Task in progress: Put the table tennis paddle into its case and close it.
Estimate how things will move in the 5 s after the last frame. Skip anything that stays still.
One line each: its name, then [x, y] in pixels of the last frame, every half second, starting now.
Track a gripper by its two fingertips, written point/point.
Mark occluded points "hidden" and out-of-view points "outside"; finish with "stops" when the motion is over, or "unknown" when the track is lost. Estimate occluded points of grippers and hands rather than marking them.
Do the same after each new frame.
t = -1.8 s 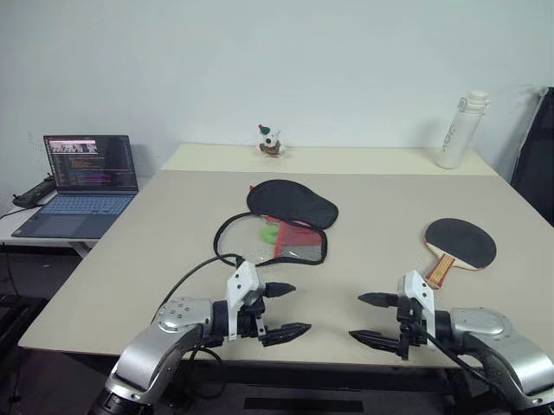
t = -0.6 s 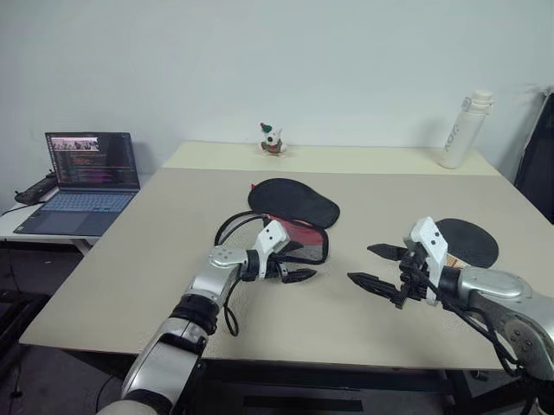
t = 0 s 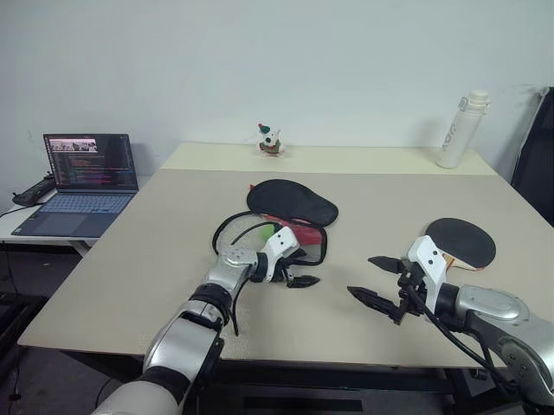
black and red paddle case: [276, 222] [275, 223] [292, 247] [290, 246] [289, 246] [289, 246] [281, 246] [266, 247] [279, 241] [321, 238] [323, 245]
table tennis paddle: [458, 247] [458, 247] [458, 247] [451, 245] [448, 245] [448, 245] [445, 243] [438, 240] stops
green ring zipper pull: [273, 233] [273, 233] [276, 237] [274, 237] [273, 237] [273, 237] [270, 238] [265, 239] [269, 236] [282, 230] [285, 229]
left gripper: [306, 253]/[320, 279] [313, 260]/[315, 264] [307, 294]/[308, 298] [305, 290]/[303, 304] [288, 272]/[291, 290] [270, 256]/[279, 274] [262, 252]/[274, 269] [260, 250]/[272, 267] [259, 243]/[272, 260] [264, 234]/[275, 250] [267, 235]/[277, 252]
right gripper: [368, 259]/[347, 287] [375, 252]/[352, 279] [382, 253]/[358, 279] [377, 254]/[355, 280] [367, 236]/[345, 255] [350, 223]/[335, 237] [337, 228]/[329, 240] [326, 238]/[322, 244] [341, 239]/[340, 243] [382, 244]/[380, 247] [382, 256]/[380, 260]

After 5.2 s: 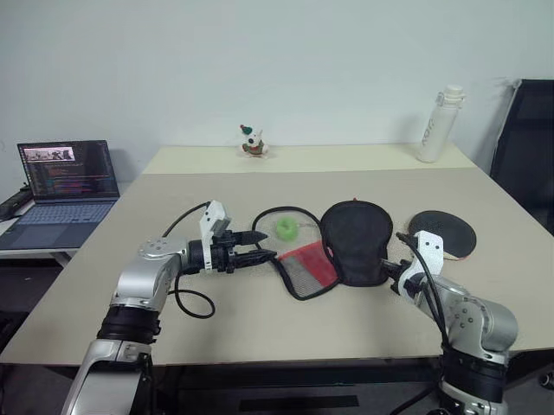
table tennis paddle: [441, 239] [441, 239] [440, 239] [435, 237] [428, 234] [414, 229] [365, 215] [352, 220] [351, 231] [351, 237] [356, 237]
left gripper: [268, 236]/[278, 253] [270, 240]/[276, 260] [278, 241]/[282, 264] [280, 240]/[285, 262] [279, 241]/[284, 263] [278, 242]/[284, 264] [276, 245]/[282, 267] [275, 246]/[281, 268] [275, 246]/[281, 268] [270, 246]/[277, 267] [256, 252]/[261, 261]
right gripper: [382, 261]/[380, 265] [383, 262]/[367, 262] [424, 246]/[402, 251] [433, 243]/[415, 247] [430, 243]/[418, 247] [418, 242]/[409, 244] [370, 233]/[361, 235] [358, 236]/[347, 237] [357, 242]/[343, 243] [351, 239]/[326, 239] [367, 215]/[342, 235]

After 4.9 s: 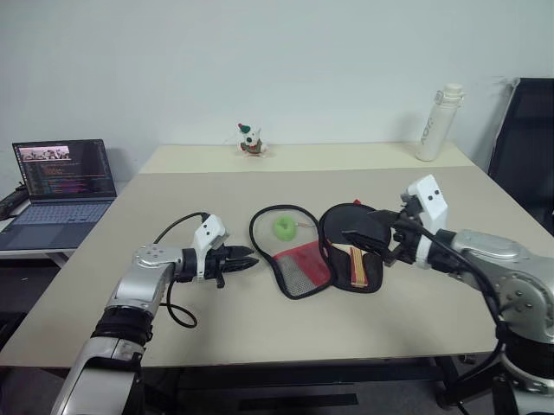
black and red paddle case: [321, 249] [328, 249] [337, 241] [353, 242] [362, 242] [357, 242] [345, 241] [324, 242] [293, 261] [303, 283] [307, 289]
table tennis paddle: [355, 237] [363, 237] [369, 237] hidden hidden hidden hidden hidden hidden hidden hidden
green ring zipper pull: [285, 227] [292, 227] [298, 225] hidden [292, 223] [287, 224] [278, 225] [262, 231] [240, 243] [241, 250] [242, 252]
left gripper: [255, 251]/[260, 261] [263, 256]/[264, 259] [297, 233]/[299, 236] [337, 221]/[339, 224] [321, 225]/[322, 228] [295, 232]/[296, 234] [286, 238]/[287, 241] [272, 261]/[273, 264] [268, 279]/[268, 283] [271, 280]/[271, 283] [273, 281]/[273, 285]
right gripper: [367, 214]/[342, 233] [367, 220]/[343, 243] [383, 221]/[360, 246] [412, 227]/[385, 242] [412, 239]/[386, 246] [395, 247]/[370, 250] [366, 248]/[354, 251] [333, 254]/[332, 257] [303, 273]/[301, 277] [322, 294]/[320, 298] [326, 299]/[319, 303]

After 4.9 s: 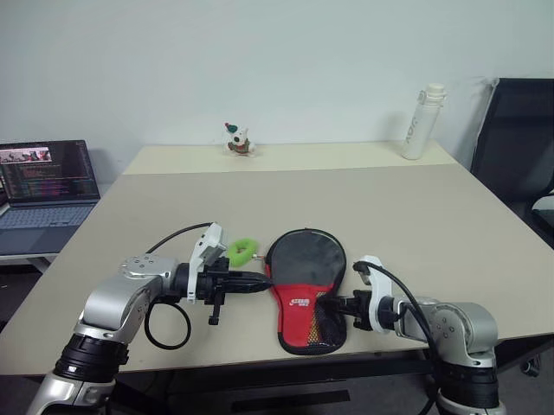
green ring zipper pull: [241, 252] [242, 252] [244, 251] [246, 249] [250, 248] [263, 234] [273, 220] hidden hidden hidden hidden
left gripper: [274, 281]/[274, 284] [269, 282]/[269, 285] [258, 267]/[265, 274] [246, 252]/[261, 262] [249, 252]/[258, 258] [263, 240]/[265, 243] [277, 225]/[280, 228] [294, 223]/[297, 227] [312, 222]/[314, 225] [320, 220]/[325, 224] [322, 218]/[331, 224]
right gripper: [319, 299]/[318, 303] [351, 297]/[326, 305] [333, 284]/[310, 296] [315, 271]/[295, 287] [305, 267]/[286, 285] [302, 268]/[284, 285] [301, 274]/[283, 291] [300, 287]/[282, 303] [298, 299]/[280, 314] [298, 302]/[279, 318] [299, 297]/[277, 317]

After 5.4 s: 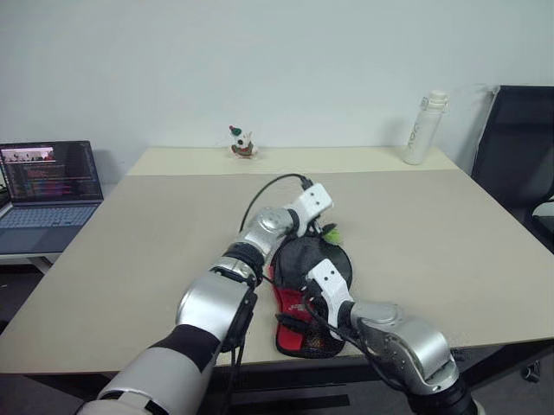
black and red paddle case: [311, 293] [312, 293] [312, 292] [313, 292] [314, 292] [315, 292] [316, 293] [318, 293] [321, 293] [325, 293] [326, 294]
green ring zipper pull: [332, 236] [331, 235] [329, 234] [330, 234] [330, 233] [329, 230] [333, 230] [341, 232] [373, 254] [404, 277] [399, 332]
left gripper: [324, 217]/[337, 225] [309, 227]/[325, 243] [311, 254]/[321, 278] [304, 260]/[316, 282] [303, 260]/[314, 281] [304, 255]/[316, 278] [305, 254]/[318, 277] [306, 255]/[319, 278] [309, 255]/[322, 278] stops
right gripper: [299, 292]/[275, 316] [333, 272]/[311, 298] [369, 246]/[350, 272] [351, 230]/[333, 248] [335, 228]/[323, 240] [332, 230]/[327, 236] [336, 230]/[333, 234] [345, 231]/[343, 234] [376, 255]/[373, 259] [406, 280]/[403, 284] [404, 336]/[401, 340]

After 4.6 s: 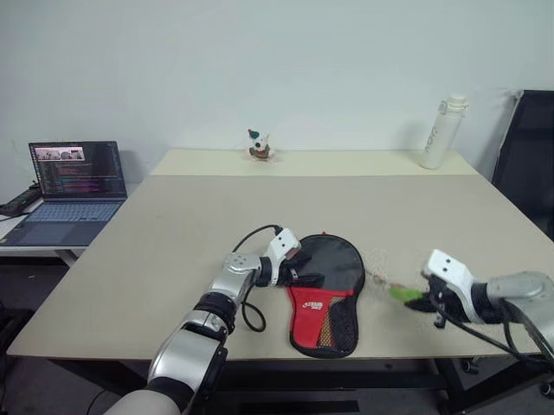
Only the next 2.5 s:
green ring zipper pull: [406, 294] [398, 341] [389, 389] [380, 404] [366, 392] [352, 381]
left gripper: [312, 256]/[325, 278] [313, 256]/[326, 277] [314, 257]/[327, 277] [308, 256]/[322, 277] [292, 253]/[306, 278] [276, 250]/[291, 279]
right gripper: [407, 299]/[404, 303] [403, 345]/[400, 350] [399, 391]/[396, 396] [397, 382]/[393, 388] [396, 311]/[390, 323] [396, 241]/[387, 259]

